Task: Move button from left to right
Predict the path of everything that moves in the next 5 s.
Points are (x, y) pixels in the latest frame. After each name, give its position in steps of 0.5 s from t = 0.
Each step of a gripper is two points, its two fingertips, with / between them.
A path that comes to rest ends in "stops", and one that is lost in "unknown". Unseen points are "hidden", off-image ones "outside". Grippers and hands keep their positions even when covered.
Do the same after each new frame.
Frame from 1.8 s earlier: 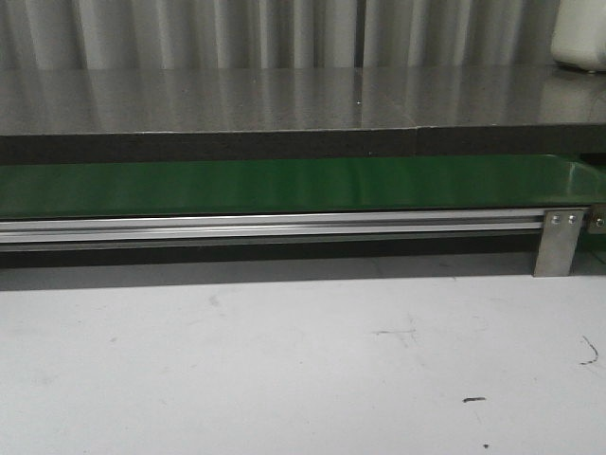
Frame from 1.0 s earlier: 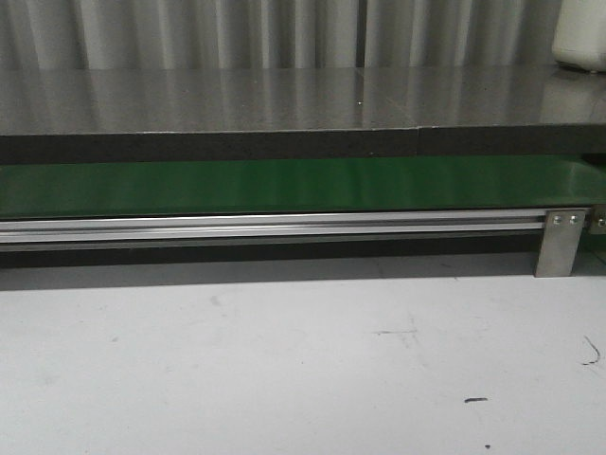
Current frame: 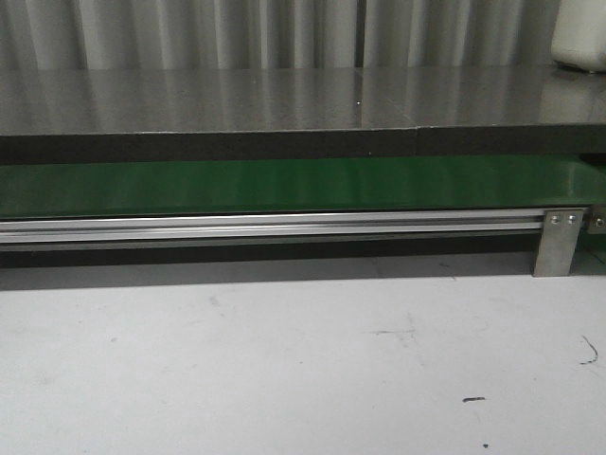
black push button with orange cap: hidden hidden hidden (9, 173) (39, 177) (79, 177) (121, 176) (163, 175) (205, 174) (247, 173) (288, 172)

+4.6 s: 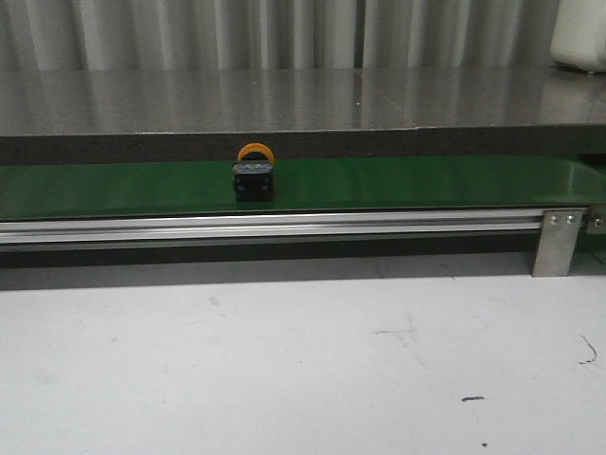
black push button with orange cap: (254, 173) (295, 171) (336, 170) (378, 169) (420, 168) (461, 166) (490, 166) (511, 166) (531, 167) (547, 135) (559, 82)
black robot gripper: outside outside outside outside outside outside outside outside (518, 175)/(562, 171) (525, 145)/(569, 139) (536, 93)/(583, 85)

